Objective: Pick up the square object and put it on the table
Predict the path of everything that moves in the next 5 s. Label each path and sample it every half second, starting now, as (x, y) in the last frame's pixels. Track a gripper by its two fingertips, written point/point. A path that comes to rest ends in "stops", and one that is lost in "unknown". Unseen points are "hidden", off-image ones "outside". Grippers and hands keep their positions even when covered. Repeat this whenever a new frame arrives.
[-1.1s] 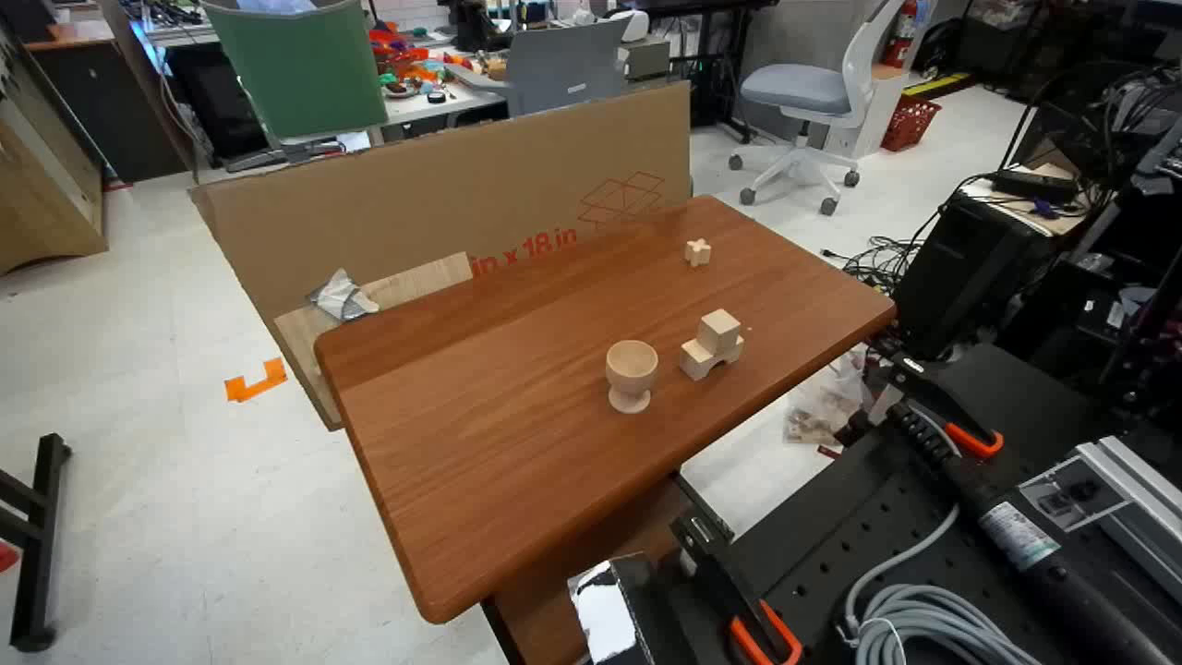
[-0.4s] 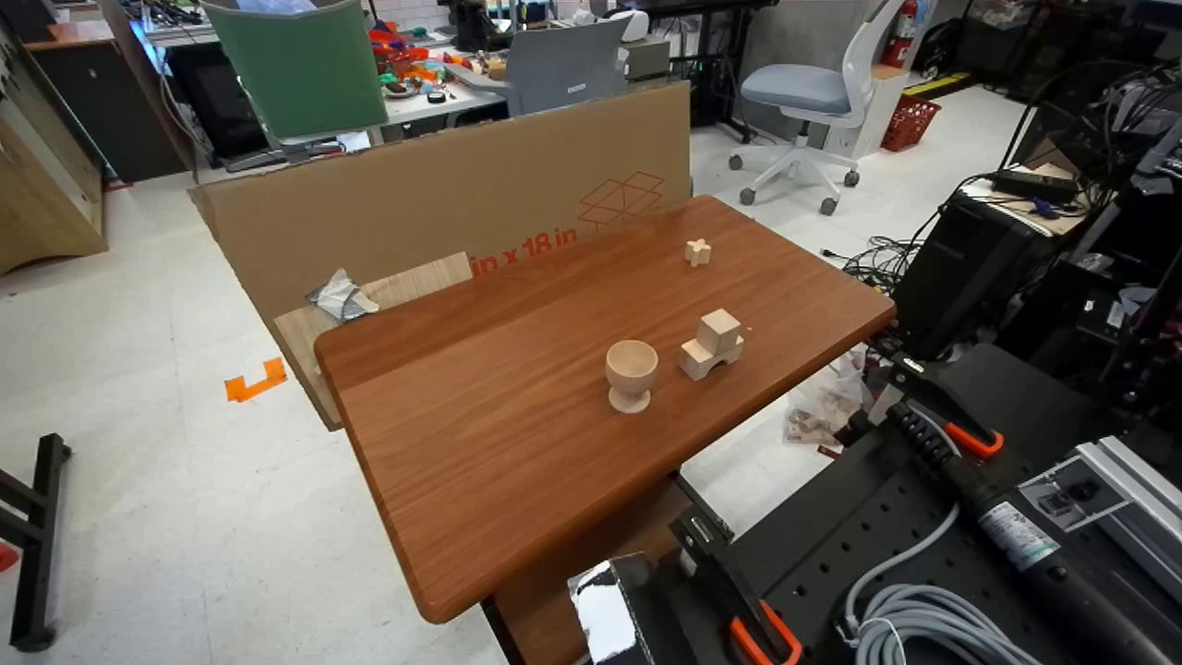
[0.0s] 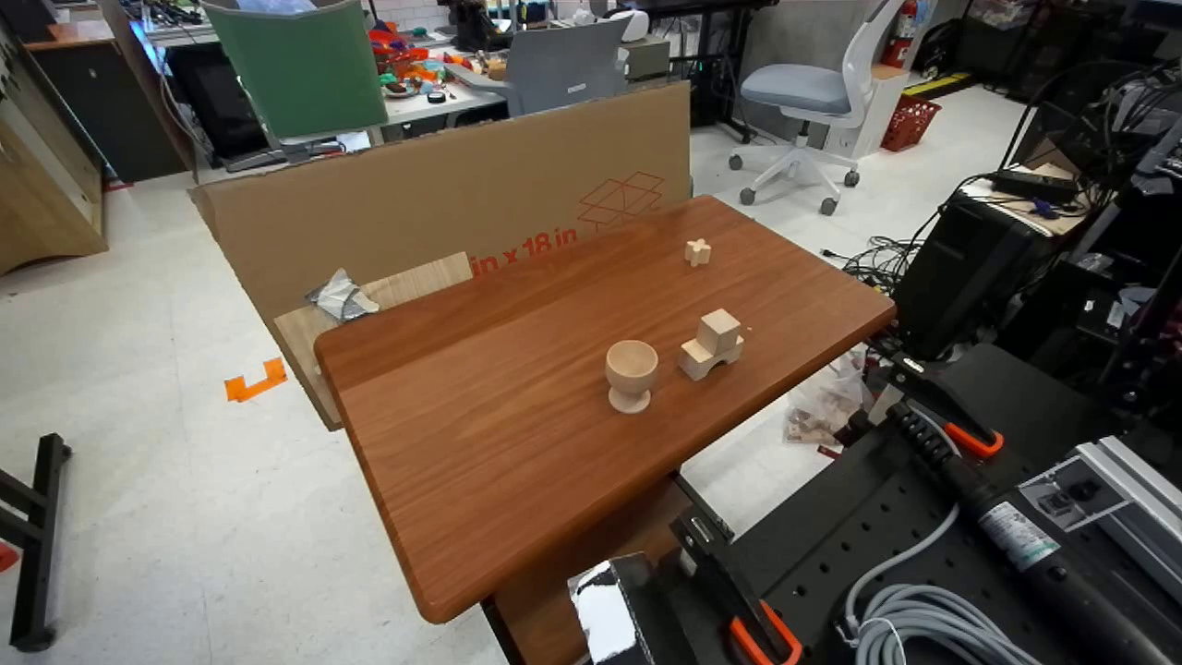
wooden cube: (718, 331) (718, 331) (718, 331) (718, 331) (718, 331) (718, 331) (718, 331) (718, 331) (719, 329) (720, 325) (716, 289)
gripper: outside outside outside (913, 28)/(812, 65) (847, 159)/(769, 203) (812, 206)/(744, 249) (797, 255)/(735, 301) (773, 274)/(714, 316) (753, 296)/(697, 337) (735, 318)/(704, 342) (731, 291)/(709, 304)

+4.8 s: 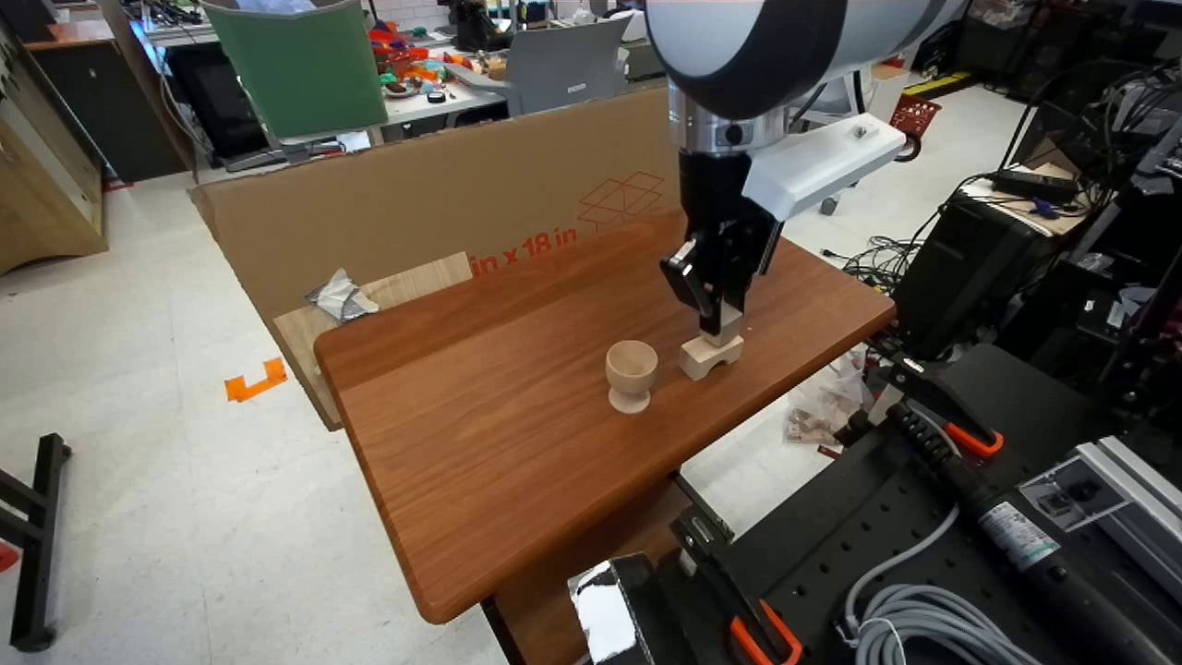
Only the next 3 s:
wooden cube: (720, 323) (707, 242) (682, 222) (654, 247) (636, 267) (633, 278) (632, 280)
gripper: (732, 315)/(712, 329) (722, 233)/(698, 244) (696, 215)/(672, 225) (663, 247)/(640, 256) (648, 262)/(625, 272) (648, 272)/(624, 282) (663, 247)/(603, 269)

